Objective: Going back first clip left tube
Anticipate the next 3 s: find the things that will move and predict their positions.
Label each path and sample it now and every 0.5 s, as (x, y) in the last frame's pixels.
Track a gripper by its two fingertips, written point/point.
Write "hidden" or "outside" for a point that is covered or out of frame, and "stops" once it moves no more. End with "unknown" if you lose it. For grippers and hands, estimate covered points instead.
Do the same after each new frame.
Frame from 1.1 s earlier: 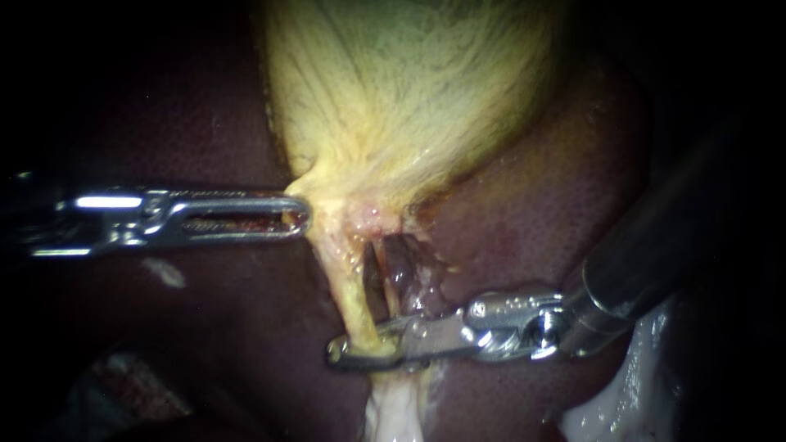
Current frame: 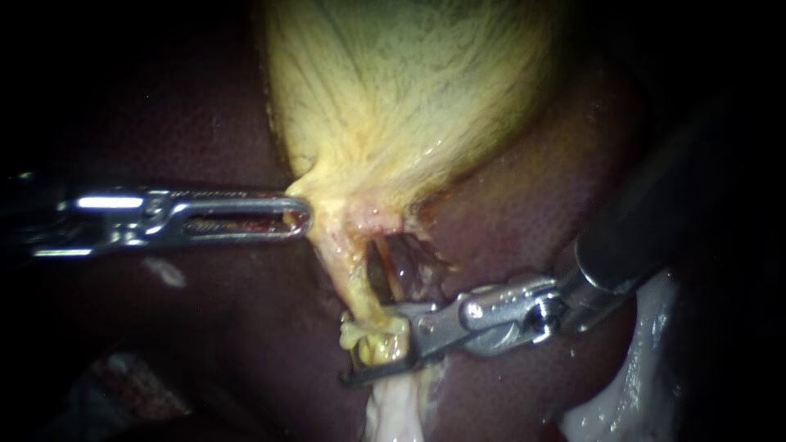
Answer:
thick pale cystic duct tube: (370, 319) (372, 319) (373, 319) (375, 320) (379, 320) (383, 321) (386, 322)
left gripper: (308, 212)/(307, 225) (307, 212)/(306, 225) (308, 212)/(307, 225) (318, 213)/(317, 225) (339, 213)/(338, 225) (361, 213)/(359, 226) (373, 214)/(372, 226)
right gripper: (346, 318)/(344, 381) (354, 304)/(348, 374) (420, 270)/(420, 346) (471, 246)/(475, 325) (477, 244)/(481, 325) (483, 242)/(487, 325) (486, 241)/(490, 325)

